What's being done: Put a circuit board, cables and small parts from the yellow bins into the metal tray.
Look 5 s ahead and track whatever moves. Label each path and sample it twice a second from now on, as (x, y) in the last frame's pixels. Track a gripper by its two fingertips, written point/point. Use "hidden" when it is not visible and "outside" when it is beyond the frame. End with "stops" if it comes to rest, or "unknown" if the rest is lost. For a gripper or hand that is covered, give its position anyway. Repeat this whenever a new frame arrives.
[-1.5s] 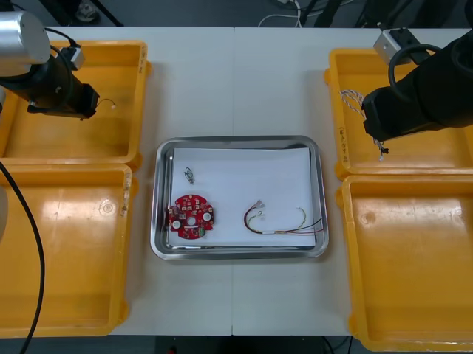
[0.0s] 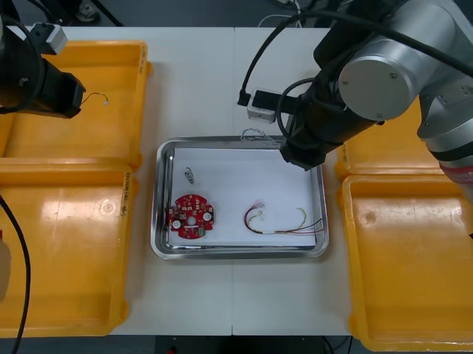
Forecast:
twisted black and white cable: (276, 143) (266, 161) (266, 172) stops
small metal part with thin wire: (84, 105) (116, 110) (132, 116) (135, 119) (136, 119) (136, 119) (137, 119) (138, 120) (143, 124) (165, 138) (192, 148)
robot's left gripper: (72, 110)/(66, 110) (106, 116)/(100, 116) (122, 124)/(116, 124) (125, 125)/(119, 125) (125, 125)/(119, 126) (125, 126)/(120, 126) (126, 126)/(120, 126) (127, 126)/(121, 126) (132, 131)/(127, 131) (153, 144)/(148, 144) (181, 155)/(176, 156)
robot's right gripper: (286, 148)/(286, 147) (276, 160)/(276, 160) (274, 169)/(274, 169) (275, 173)/(275, 172) (275, 185)/(275, 167) (282, 186)/(282, 164) (308, 170)/(310, 148) (323, 136)/(333, 114) (350, 132)/(368, 112) (382, 145)/(409, 135) (416, 163)/(446, 162)

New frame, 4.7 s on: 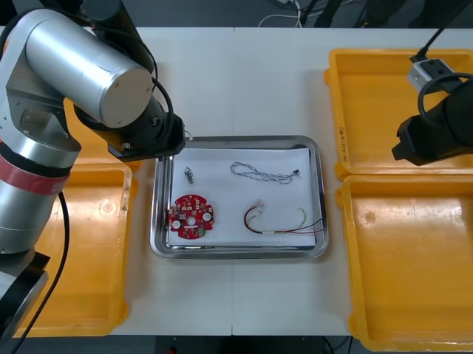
small metal part with thin wire: (175, 145) (204, 150) (211, 160) (211, 166) stops
robot's left gripper: (165, 151)/(159, 152) (194, 153)/(189, 154) (205, 163)/(200, 163) (205, 164)/(195, 165) (212, 162)/(188, 164) (207, 161)/(183, 163) (182, 130)/(157, 137) (128, 114)/(102, 119) (81, 115)/(55, 122) (46, 154)/(18, 154) (35, 182)/(7, 184)
robot's right gripper: (395, 155)/(422, 148) (434, 167)/(464, 169) (455, 180)/outside (457, 176)/outside (440, 181)/(467, 182) (445, 192)/(472, 193) (441, 195)/(468, 196) stops

